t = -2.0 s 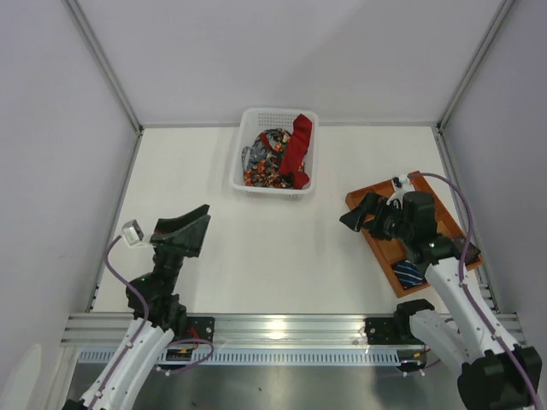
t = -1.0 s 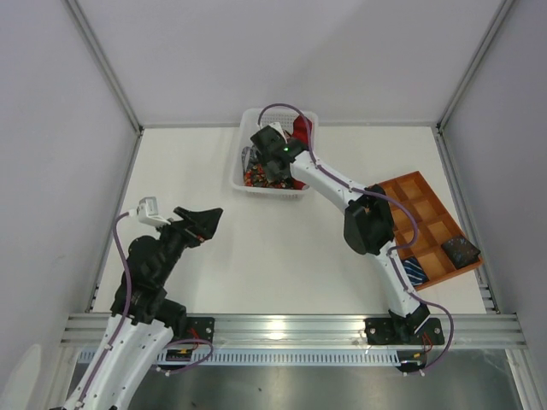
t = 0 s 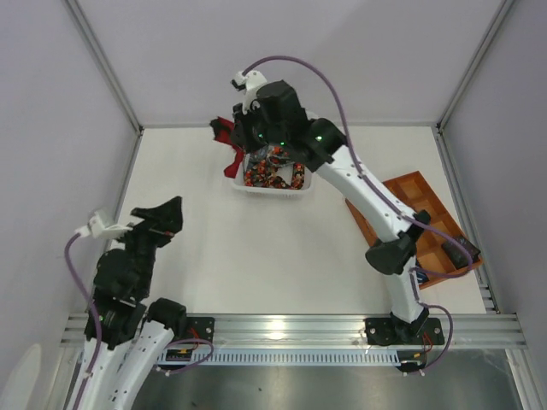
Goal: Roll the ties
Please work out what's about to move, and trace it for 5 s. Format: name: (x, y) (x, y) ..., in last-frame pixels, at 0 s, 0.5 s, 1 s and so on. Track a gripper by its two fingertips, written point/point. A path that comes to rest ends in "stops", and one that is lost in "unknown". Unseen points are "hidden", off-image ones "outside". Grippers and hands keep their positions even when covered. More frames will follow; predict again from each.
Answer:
red tie: (229, 145) (204, 243) (252, 276) (252, 276) (251, 275) (251, 272) (258, 268) (255, 265) (246, 264) (239, 265) (236, 266)
robot's left gripper: (159, 211)/(177, 196) (114, 219)/(126, 210) (216, 212)/(219, 210) (275, 271)/(275, 271) (263, 267)/(263, 267) (254, 274)/(254, 274) (259, 264)/(259, 264) (261, 272)/(261, 272) (227, 269)/(227, 269) (262, 249)/(264, 248) (282, 243)/(282, 243)
robot's right gripper: (234, 137)/(234, 137) (263, 234)/(263, 234) (307, 243)/(329, 238) (320, 293)/(345, 290) (318, 287)/(338, 283) (321, 268)/(323, 269) (328, 238)/(344, 248) (320, 224)/(338, 226) (313, 234)/(325, 235) (316, 242)/(335, 245) (316, 242)/(331, 245)

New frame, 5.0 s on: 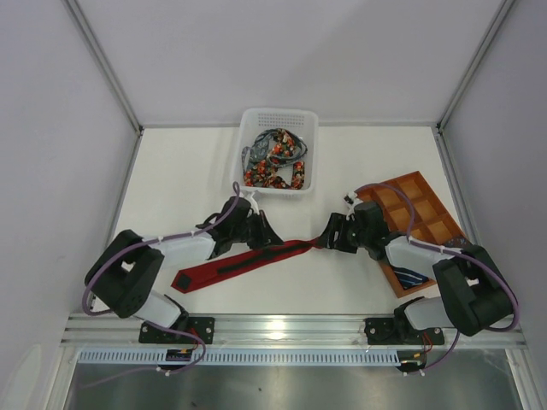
robot's left gripper: (282, 243)/(282, 243) (290, 245)/(290, 245) (295, 243)/(295, 243) (301, 247)/(301, 247) (292, 249)/(296, 248) (284, 254)/(284, 254) (282, 259)/(282, 259) (282, 259)/(282, 259) (282, 259)/(282, 259) (278, 262)/(278, 262) (271, 257)/(271, 257)
robot's right gripper: (316, 242)/(331, 245) (313, 240)/(324, 242) (314, 240)/(316, 240) (308, 243)/(308, 243) (317, 256)/(318, 256) (318, 256)/(318, 255) (304, 255)/(305, 255) (292, 254)/(293, 254) (281, 258)/(292, 255) (277, 251)/(287, 251) (277, 255)/(281, 256)

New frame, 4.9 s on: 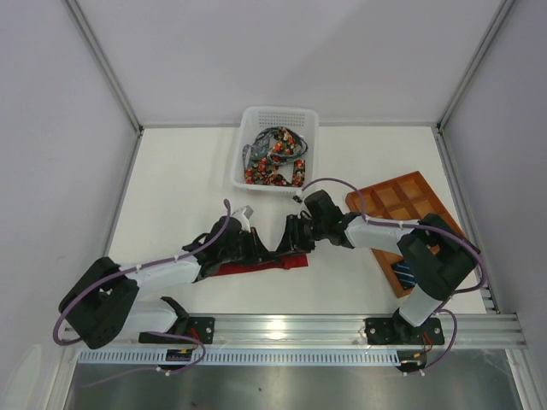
red tie: (241, 265) (241, 265) (241, 265) (241, 265) (243, 261) (243, 259) (239, 256) stops
robot's left gripper: (273, 258)/(273, 257) (270, 260)/(271, 259) (283, 268)/(290, 267) (285, 265)/(291, 263) (292, 259)/(292, 259) (292, 251)/(292, 251) (284, 244)/(284, 244) stops
robot's right gripper: (276, 253)/(282, 254) (281, 248)/(286, 248) (305, 258)/(313, 258) (309, 255)/(317, 255) (308, 257)/(316, 257) (307, 256)/(315, 257) (305, 253)/(313, 254) (298, 239)/(301, 240) (291, 232)/(300, 237) (285, 229)/(299, 238) (287, 235)/(298, 245)

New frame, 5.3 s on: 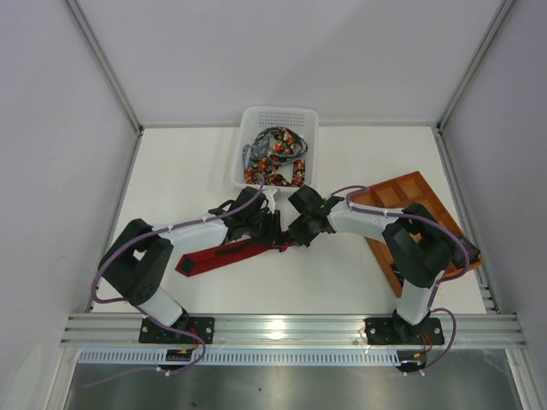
robot's left gripper: (280, 243)/(284, 243) (269, 224)/(270, 224) (269, 239)/(269, 239) (271, 247)/(271, 247) (275, 247)/(275, 247) (270, 247)/(271, 247) (278, 238)/(281, 238) (272, 238)/(274, 238) stops
robot's right gripper: (288, 240)/(289, 242) (287, 243)/(288, 245) (288, 240)/(289, 243) (285, 232)/(285, 235) (282, 229)/(283, 232) (284, 235)/(285, 237) (284, 234)/(286, 237) (280, 234)/(285, 241) (282, 237)/(294, 245) (287, 229)/(306, 231) (287, 232)/(299, 234)

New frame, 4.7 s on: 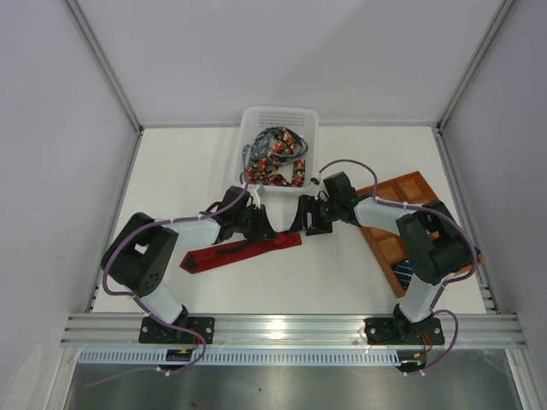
robot's left gripper: (275, 237)/(276, 237) (275, 237)/(276, 237) (275, 237)/(276, 237) (275, 237)/(276, 237) (276, 237)/(276, 237) (276, 237)/(276, 237) (276, 239)/(276, 239) (282, 247)/(282, 247) (279, 248)/(279, 248) (269, 254)/(269, 254) (258, 247)/(258, 247)
robot's right gripper: (290, 232)/(306, 233) (289, 232)/(297, 234) (295, 236)/(295, 236) (294, 237)/(301, 238) (296, 241)/(297, 242) (294, 235)/(299, 236) (290, 233)/(290, 233) (282, 239)/(282, 239) (277, 240)/(277, 240) (276, 239)/(276, 239) (272, 242)/(272, 242)

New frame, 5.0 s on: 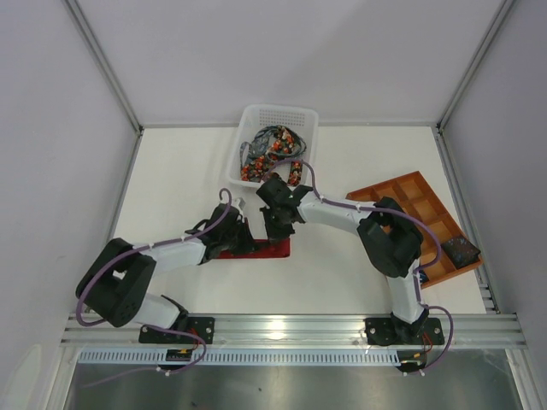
red tie: (248, 249) (248, 247) (254, 244) (254, 243) (256, 243) (260, 242) (260, 240) (259, 240) (258, 239) (258, 238) (253, 240)
robot's left gripper: (258, 248)/(258, 248) (258, 247)/(258, 247) (258, 246)/(258, 246) (265, 243)/(265, 243) (269, 247)/(269, 247) (271, 242)/(271, 242) (274, 235)/(274, 235) (274, 237)/(274, 237) (272, 237)/(272, 237) (272, 236)/(272, 236) (270, 223)/(272, 222)
robot's right gripper: (271, 243)/(271, 243) (267, 246)/(270, 246) (262, 242)/(273, 243) (266, 241)/(271, 243) (269, 242)/(274, 244) (271, 238)/(280, 240) (292, 245)/(310, 249) (283, 241)/(300, 246) (278, 241)/(292, 245) (280, 243)/(286, 245) (281, 248)/(286, 249)

